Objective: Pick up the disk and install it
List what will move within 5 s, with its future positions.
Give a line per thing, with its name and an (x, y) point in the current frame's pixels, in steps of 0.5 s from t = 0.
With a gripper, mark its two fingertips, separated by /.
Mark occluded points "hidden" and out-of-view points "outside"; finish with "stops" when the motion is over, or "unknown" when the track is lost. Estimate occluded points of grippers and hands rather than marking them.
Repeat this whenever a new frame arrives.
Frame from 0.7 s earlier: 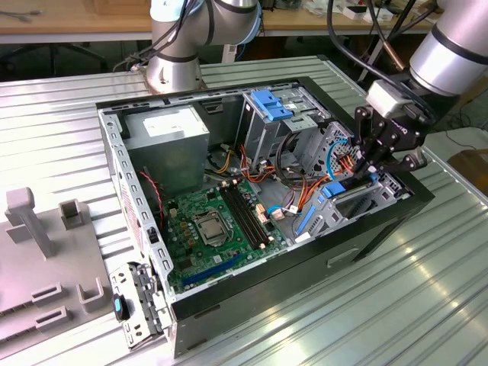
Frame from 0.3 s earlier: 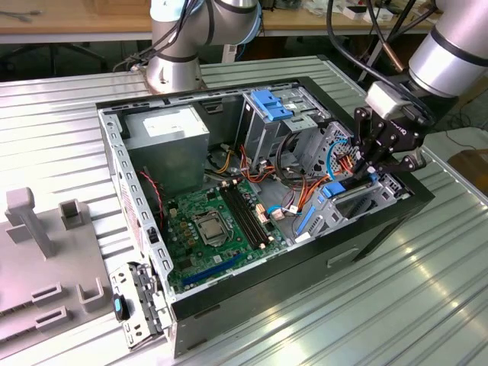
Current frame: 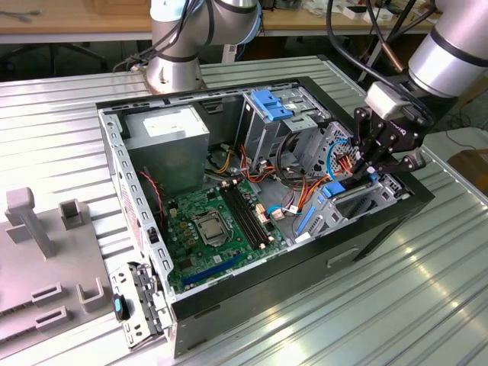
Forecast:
gripper: (358, 168)/(360, 171) (358, 169)/(360, 171) (357, 166)/(362, 172) (361, 160)/(366, 166) (364, 163)/(364, 163) (364, 162)/(364, 163) (364, 162)/(365, 162) (364, 162)/(365, 162) (367, 159)/(367, 159) (369, 154)/(370, 154) (370, 151)/(371, 151)

